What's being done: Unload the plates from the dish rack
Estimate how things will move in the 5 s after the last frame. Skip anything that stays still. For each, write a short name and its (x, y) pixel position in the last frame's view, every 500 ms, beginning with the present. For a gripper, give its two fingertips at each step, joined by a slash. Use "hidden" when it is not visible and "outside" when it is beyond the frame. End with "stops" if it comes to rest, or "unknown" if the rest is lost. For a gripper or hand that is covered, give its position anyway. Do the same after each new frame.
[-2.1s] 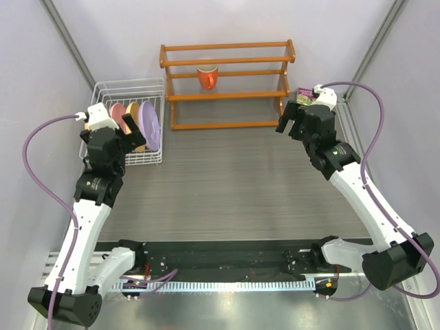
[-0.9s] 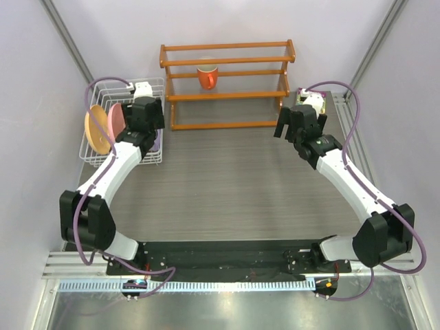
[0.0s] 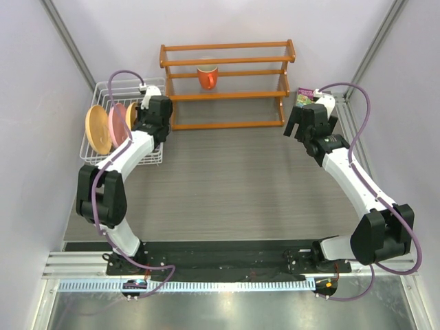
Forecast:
purple plate: hidden (144, 105) (162, 107) (209, 132) (227, 140) (237, 151) (258, 166) (266, 174) (263, 175) stops
robot's left gripper: (138, 122)/(138, 122) (136, 106)/(136, 106) (147, 105)/(148, 105) (189, 136)/(190, 136) (206, 142)/(207, 142) (193, 143)/(215, 139) (159, 140)/(184, 136) (126, 139)/(151, 132) (118, 133)/(141, 127) (127, 127)/(131, 126) (123, 122)/(123, 122)
robot's right gripper: (291, 128)/(316, 135) (290, 129)/(314, 136) (275, 125)/(297, 131) (252, 142)/(270, 147) (245, 150)/(256, 153) (264, 154)/(264, 154) (298, 174)/(298, 174) (286, 179)/(289, 180) (288, 175)/(299, 180) (290, 172)/(301, 176) (289, 172)/(303, 176)

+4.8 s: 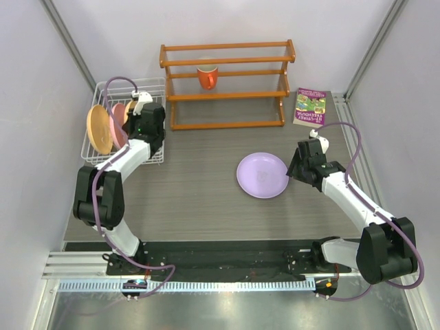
yellow plate: (134, 125) (127, 105) (181, 116) (221, 140) (229, 143) (230, 147) (262, 154) (262, 167) (259, 174) stops
robot's left gripper: (125, 126)/(125, 126) (117, 109)/(117, 109) (156, 120)/(157, 120) (197, 143)/(197, 143) (207, 145)/(207, 145) (200, 148)/(217, 146) (173, 144)/(198, 142) (130, 135)/(156, 131) (106, 136)/(131, 128) (105, 134)/(127, 128) (113, 135)/(119, 133)
robot's right gripper: (290, 172)/(301, 176) (289, 169)/(305, 174) (269, 154)/(286, 158) (247, 150)/(264, 153) (248, 151)/(257, 153) (252, 151)/(252, 151) (287, 159)/(288, 159) (285, 176)/(285, 176) (279, 176)/(289, 180) (288, 168)/(301, 173) (288, 171)/(301, 175)

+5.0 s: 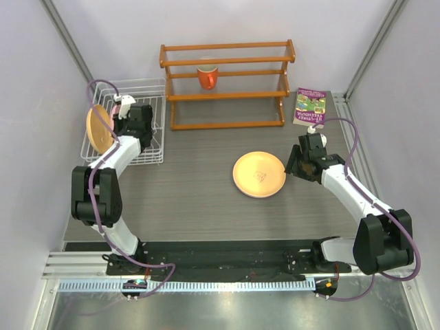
pink plate: (120, 127) (117, 125) (107, 114) (164, 111) (208, 135) (217, 142) (224, 143) (256, 149) (256, 164) (258, 169) (259, 171)
robot's left gripper: (114, 134)/(115, 134) (109, 131)/(109, 131) (97, 122)/(98, 122) (142, 122)/(142, 122) (184, 143)/(184, 143) (193, 147)/(193, 147) (186, 150)/(202, 146) (152, 140)/(178, 135) (102, 138)/(129, 129) (87, 141)/(112, 130) (82, 139)/(104, 127)
robot's right gripper: (288, 171)/(301, 175) (288, 171)/(301, 175) (289, 168)/(302, 173) (275, 155)/(289, 159) (244, 147)/(258, 149) (238, 146)/(252, 148) (245, 147)/(245, 147) (283, 159)/(283, 159) (280, 172)/(280, 172) (279, 175)/(285, 177) (283, 164)/(294, 168)

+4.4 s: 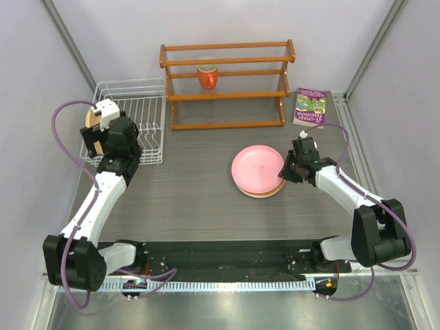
yellow plate: (99, 129) hidden hidden hidden hidden hidden hidden (129, 108) (186, 128) (211, 144) (221, 155)
robot's left gripper: (86, 141)/(111, 130) (83, 139)/(106, 127) (74, 139)/(94, 127) (85, 139)/(94, 134) (88, 139)/(89, 139) (83, 135)/(83, 134) (69, 120)/(70, 120) (111, 123)/(112, 122) (169, 141)/(170, 141) (190, 154)/(191, 154) (202, 163)/(202, 163)
robot's right gripper: (279, 175)/(283, 177) (283, 168)/(293, 172) (281, 163)/(293, 166) (278, 165)/(290, 168) (278, 164)/(290, 168) (278, 165)/(289, 168) (278, 164)/(289, 168) (276, 153)/(292, 157) (255, 149)/(269, 152) (243, 147)/(257, 149) (243, 149)/(244, 149)

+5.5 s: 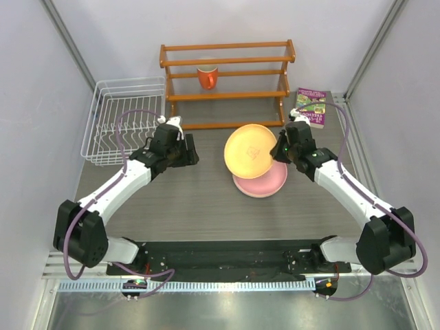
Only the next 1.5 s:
yellow plate: (251, 151) (256, 165) (258, 171) (258, 171)
robot's left gripper: (183, 160)/(198, 158) (153, 159)/(175, 154) (148, 159)/(173, 152) (144, 154)/(169, 149)
robot's right gripper: (273, 152)/(274, 152) (282, 167)/(283, 167) (283, 161)/(300, 166) (298, 170)/(322, 176)

